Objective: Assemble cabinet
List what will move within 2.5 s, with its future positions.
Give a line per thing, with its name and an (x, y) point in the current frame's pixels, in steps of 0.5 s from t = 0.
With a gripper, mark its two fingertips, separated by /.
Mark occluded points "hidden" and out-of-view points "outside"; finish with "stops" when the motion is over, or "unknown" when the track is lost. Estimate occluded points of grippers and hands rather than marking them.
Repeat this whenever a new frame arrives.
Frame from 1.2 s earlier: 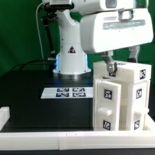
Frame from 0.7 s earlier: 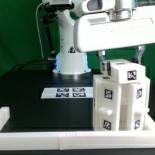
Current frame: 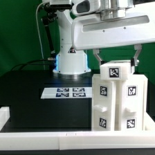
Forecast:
white cabinet top: (117, 70) (120, 70) (122, 70) (124, 70) (121, 70) (116, 71)
white cabinet body: (119, 106) (121, 106) (122, 106) (122, 105) (118, 105) (115, 106)
white cabinet door with handle: (104, 108) (108, 106) (110, 106) (108, 105) (103, 106) (99, 109)
white cabinet door with handle: (131, 108) (131, 106) (133, 106) (132, 106) (127, 107) (124, 108)
robot gripper: (102, 69)/(133, 66) (108, 67)/(130, 67) (113, 67)/(127, 67) (119, 66)/(122, 68) (122, 65)/(120, 68) (122, 65)/(121, 67)

